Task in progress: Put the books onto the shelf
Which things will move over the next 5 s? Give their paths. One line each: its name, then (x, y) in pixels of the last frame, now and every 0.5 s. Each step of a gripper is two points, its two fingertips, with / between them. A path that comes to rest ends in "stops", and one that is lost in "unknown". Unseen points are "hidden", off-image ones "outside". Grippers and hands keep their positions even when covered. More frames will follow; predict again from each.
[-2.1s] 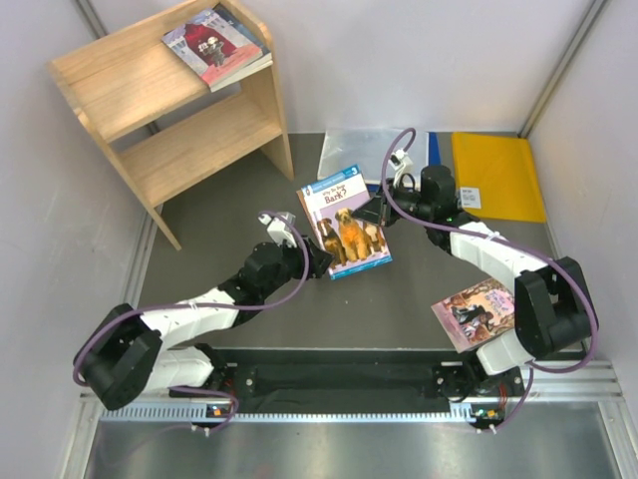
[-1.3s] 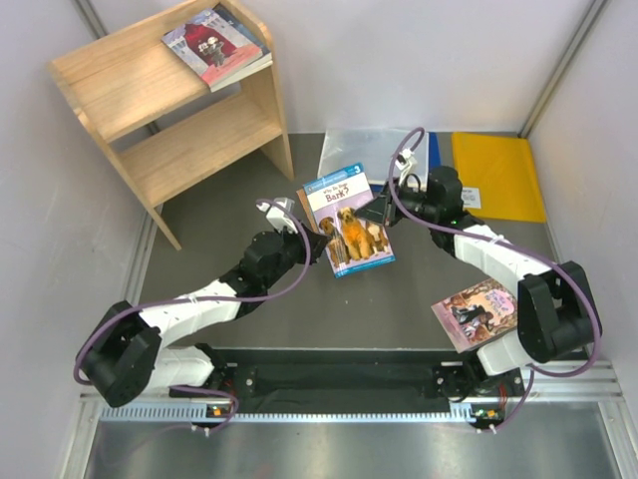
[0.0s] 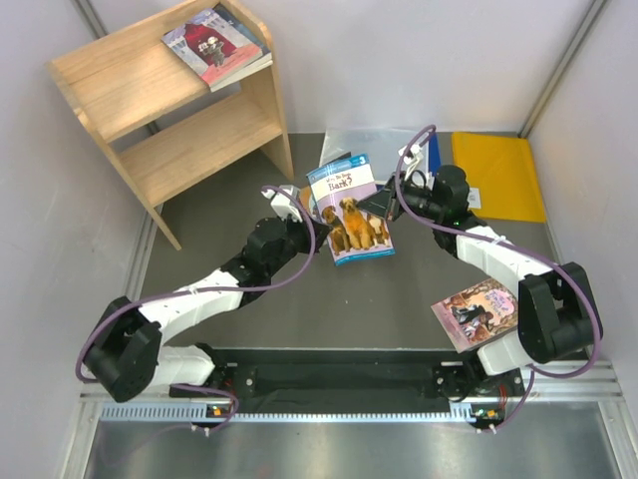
dog book titled Bark: (351, 210) (342, 174) (294, 101) (246, 28) (220, 16) (193, 24) (203, 34) (209, 43) (209, 46) (208, 48) (206, 51)
robot's left gripper: (331, 227)/(331, 227) (323, 193)/(323, 193) (282, 99)/(282, 99) (238, 41)/(238, 41) (200, 32)/(200, 32) (181, 46)/(181, 46) (183, 51)/(183, 51) (185, 57)/(181, 39) (186, 63)/(185, 39) (181, 69)/(194, 45) (171, 78)/(195, 58)
robot's right gripper: (355, 205)/(355, 204) (350, 216)/(362, 209) (354, 226)/(368, 219) (355, 238)/(369, 231) (353, 244)/(368, 237) (353, 248)/(367, 241) (351, 248)/(365, 241) (351, 251)/(364, 245) (346, 253)/(360, 246) stops

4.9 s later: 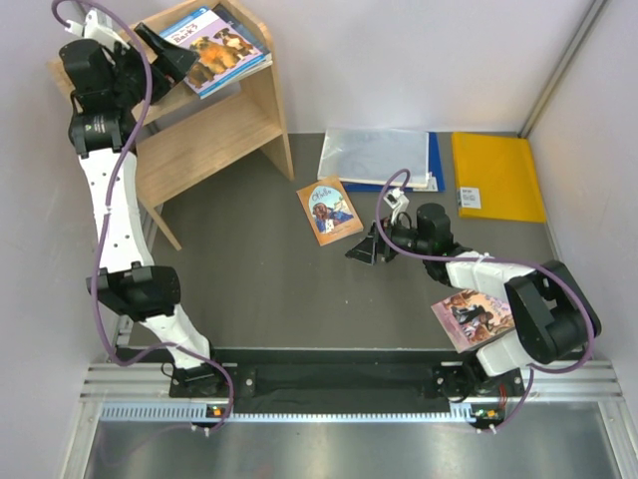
dog book titled Bark: (206, 51) (206, 51) (206, 51) (206, 51) (213, 48) (220, 45) stops
robot's left gripper: (172, 76)/(195, 56) (150, 95)/(176, 72) (149, 97)/(149, 97) (162, 84)/(162, 84) (178, 69)/(178, 69) (185, 62)/(185, 62) (176, 81)/(176, 81) (200, 65)/(200, 65) (244, 73)/(244, 73) (261, 91)/(261, 91) (257, 91)/(257, 91)
robot's right gripper: (345, 253)/(359, 247) (345, 255)/(359, 249) (344, 257)/(357, 251) (345, 258)/(358, 252) (346, 261)/(359, 256) (346, 265)/(360, 260) (346, 265)/(359, 260) (346, 265)/(358, 259) (346, 267)/(359, 261) stops

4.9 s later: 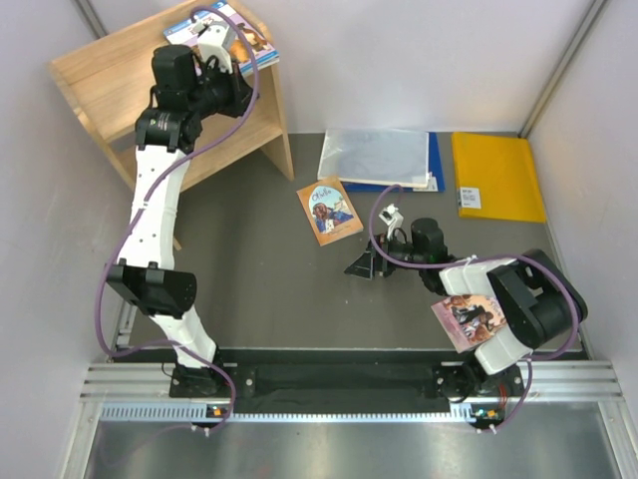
robot's left gripper: (258, 94)/(258, 94) (256, 76)/(256, 76) (259, 71)/(259, 71) (327, 118)/(327, 118) (312, 203)/(312, 203) (319, 218)/(319, 218) (324, 214)/(324, 214) (290, 231)/(312, 233) (281, 265)/(305, 258) (292, 254)/(309, 245) (301, 244)/(315, 237)
robot's right gripper: (344, 270)/(356, 265) (344, 270)/(356, 265) (343, 271)/(355, 266) (343, 262)/(359, 256) (353, 234)/(375, 232) (340, 212)/(359, 211) (338, 206)/(338, 206) (341, 226)/(341, 226) (344, 216)/(344, 216) stops

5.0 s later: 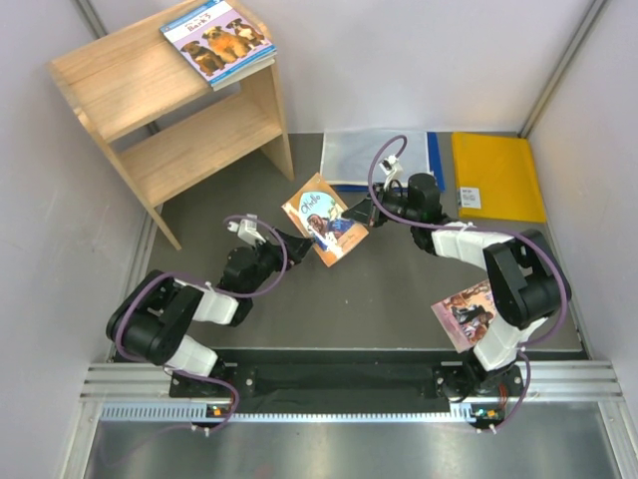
orange Othello book: (325, 220) (317, 206) (308, 193) (294, 178) (268, 159) (243, 140) (243, 130) (240, 122) (227, 115) (225, 113) (243, 102)
robot's left gripper: (300, 246)/(314, 239) (319, 236)/(323, 234) (316, 226)/(316, 226) (285, 201)/(285, 201) (262, 183)/(262, 183) (240, 167)/(240, 167) (240, 149)/(240, 149) (238, 142)/(238, 142) (227, 139)/(227, 139) (228, 135)/(228, 135) (252, 119)/(252, 119)
robot's right gripper: (343, 213)/(343, 213) (341, 212)/(341, 212) (340, 211)/(345, 210) (342, 224)/(360, 220) (348, 239)/(370, 234) (350, 247)/(372, 243) (351, 253)/(373, 249) stops

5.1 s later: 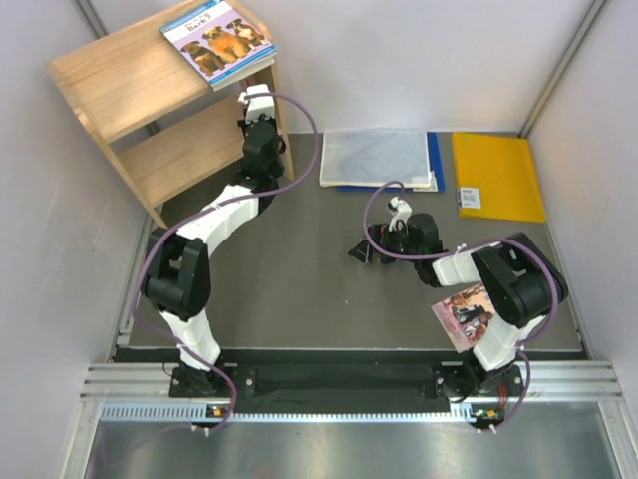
orange Othello book: (249, 98) (253, 94) (250, 93) (249, 93) (250, 94) (249, 95) (241, 100) (233, 104) (242, 98) stops
robot's left gripper: (253, 116)/(253, 116) (258, 105)/(258, 105) (255, 104)/(255, 104) (251, 110)/(263, 108) (251, 122)/(261, 121) (256, 124)/(256, 124) (243, 125)/(262, 125) (244, 124)/(262, 125) (250, 124)/(250, 124) (246, 125)/(255, 125) (244, 129)/(262, 130)

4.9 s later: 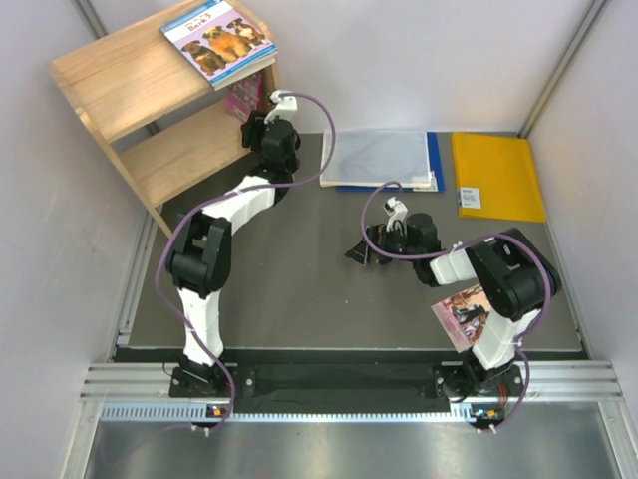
pink illustrated book: (478, 313) (478, 313) (478, 313) (478, 313) (478, 313) (478, 313) (475, 311) (460, 299) (445, 288) (445, 288) (429, 290)
robot's left gripper: (243, 127)/(260, 128) (263, 143)/(284, 145) (328, 173)/(352, 180) (390, 253)/(404, 264) (427, 282)/(436, 293) (461, 312)/(461, 312) (457, 320)/(457, 320) (451, 311)/(451, 311) (401, 284)/(401, 284) (391, 284)/(391, 284) (397, 276)/(397, 276)
robot's right gripper: (345, 254)/(364, 249) (348, 253)/(367, 248) (400, 222)/(429, 229) (500, 250)/(524, 277) (513, 281)/(531, 313) (500, 305)/(511, 337) (502, 294)/(511, 322) (468, 265)/(486, 288) (441, 251)/(464, 269) (443, 268)/(470, 282) (421, 278)/(444, 287)

